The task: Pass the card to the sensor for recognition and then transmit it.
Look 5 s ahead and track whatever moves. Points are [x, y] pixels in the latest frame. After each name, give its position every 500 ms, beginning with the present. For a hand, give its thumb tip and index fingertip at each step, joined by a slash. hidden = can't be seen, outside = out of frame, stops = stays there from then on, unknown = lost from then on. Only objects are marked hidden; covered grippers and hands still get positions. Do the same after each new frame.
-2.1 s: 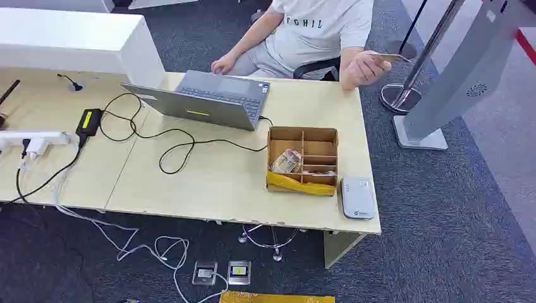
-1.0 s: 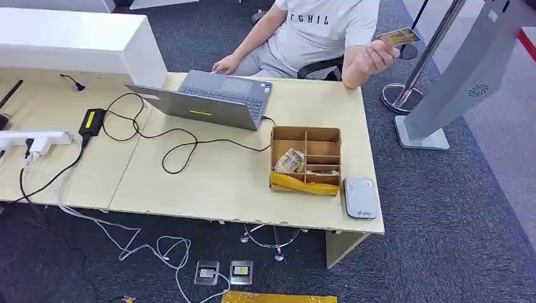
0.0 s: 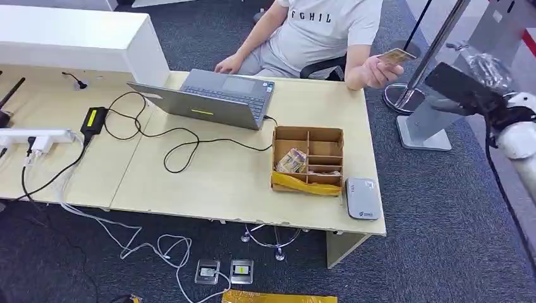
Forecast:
yellow printed card: [396, 57] [397, 85] [398, 108] hidden hidden hidden hidden hidden hidden hidden hidden
five-fingered robot hand: [431, 105]/[446, 45] [409, 107]/[413, 70] [392, 108]/[386, 90] [392, 109]/[387, 94] [395, 129]/[394, 116] [401, 158]/[402, 145] [400, 184]/[400, 172] [369, 194]/[366, 183] [351, 189]/[348, 178] [371, 178]/[369, 167] [390, 167]/[389, 156]
human hand on the right: [382, 59]/[401, 69] [385, 81]/[393, 92] [382, 95]/[383, 106] [347, 74]/[354, 83] [289, 62]/[285, 70] [287, 68]/[283, 75] [286, 73]/[281, 80] stops

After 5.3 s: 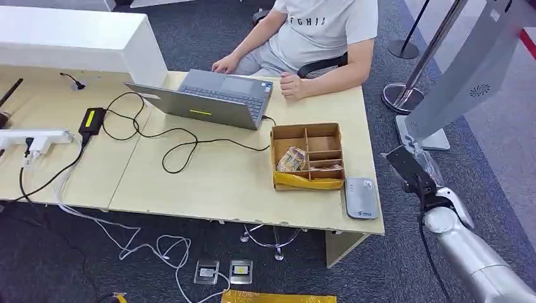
yellow printed card: [394, 157] [393, 168] [386, 181] [378, 183] [370, 185] [362, 187] [364, 189] [366, 192] [366, 189] [377, 153] [389, 116]
five-fingered robot hand: [402, 161]/[401, 149] [400, 172]/[399, 161] [393, 183]/[392, 172] [385, 185]/[384, 174] [377, 187]/[375, 175] [368, 189]/[367, 177] [372, 192]/[370, 180] [374, 193]/[372, 182] [374, 191]/[372, 179] [385, 155]/[383, 143] [397, 120]/[394, 107]
human hand on the right: [285, 74]/[281, 80] [285, 75]/[281, 81] [291, 103]/[296, 116] [288, 93]/[292, 104] [286, 83]/[288, 93] [283, 74]/[284, 81] [276, 69]/[279, 77] [276, 70]/[279, 79] [276, 71]/[279, 80] [307, 76]/[307, 94] [338, 80]/[336, 109]

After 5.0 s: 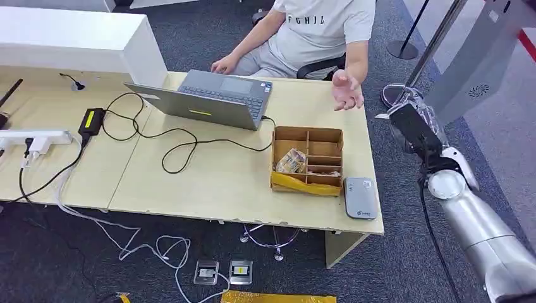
yellow printed card: [389, 116] [363, 116] [347, 116] [315, 72] [313, 77] hidden hidden hidden hidden hidden hidden
five-fingered robot hand: [397, 120]/[394, 107] [372, 121]/[369, 110] [353, 123]/[350, 109] [334, 138]/[353, 94] [336, 140]/[354, 95] [359, 153]/[372, 102] [361, 166]/[370, 112] [360, 187]/[365, 132] [350, 209]/[357, 155] [337, 207]/[345, 154] [328, 202]/[338, 151]
human hand on the right: [338, 80]/[336, 109] [337, 96]/[324, 114] [338, 107]/[323, 115] [322, 76]/[312, 79] [310, 73]/[303, 82] [291, 84]/[281, 89] [286, 87]/[280, 96] [284, 90]/[279, 100] stops

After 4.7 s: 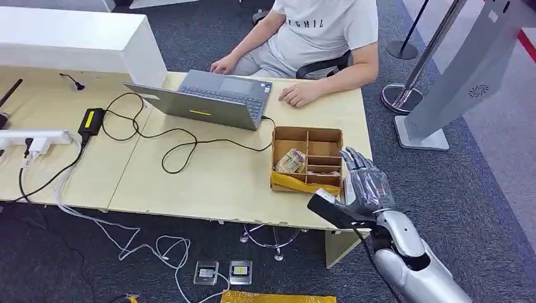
five-fingered robot hand: [332, 204]/[340, 151] [325, 201]/[335, 150] [319, 200]/[329, 150] [315, 198]/[324, 149] [313, 194]/[322, 146] [314, 195]/[324, 151] [318, 193]/[326, 155] [323, 191]/[327, 161] [327, 178]/[322, 170] [329, 176]/[327, 167] [329, 176]/[327, 166]

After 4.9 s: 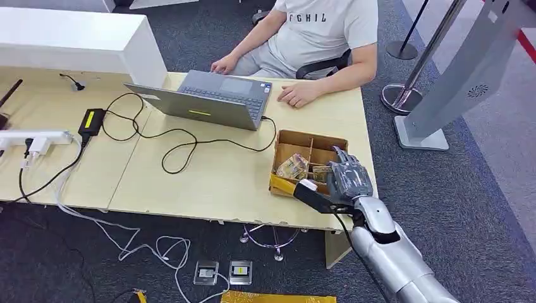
five-fingered robot hand: [329, 176]/[327, 167] [324, 180]/[327, 156] [319, 186]/[326, 148] [318, 190]/[325, 152] [323, 180]/[330, 137] [321, 183]/[328, 134] [318, 188]/[325, 138] [316, 193]/[323, 146] [313, 196]/[320, 152] [314, 191]/[315, 169] [309, 195]/[315, 161]

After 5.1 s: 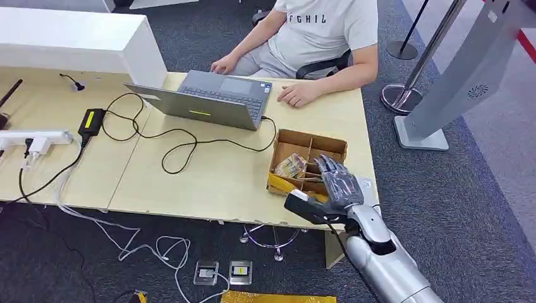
yellow printed card: [317, 180] [314, 181] [310, 180] [313, 160] [319, 130] [325, 100] [317, 91] [308, 83] [302, 82] [298, 87] [296, 90]
five-fingered robot hand: [308, 196]/[315, 160] [316, 186]/[313, 173] [317, 180]/[315, 171] [320, 161]/[319, 152] [326, 132]/[325, 123] [332, 104]/[332, 94] [327, 116]/[334, 87] [323, 129]/[336, 80] [374, 143]/[389, 94] [462, 158]/[476, 121] [515, 167]/[528, 137]
human hand on the right: [282, 87]/[277, 100] [282, 87]/[277, 100] [282, 87]/[277, 100] [289, 86]/[283, 102] [299, 85]/[292, 107] [310, 84]/[301, 111] [309, 81]/[302, 99] [308, 78]/[303, 87] [304, 80]/[301, 85] [298, 86]/[295, 91] [294, 89]/[291, 95]

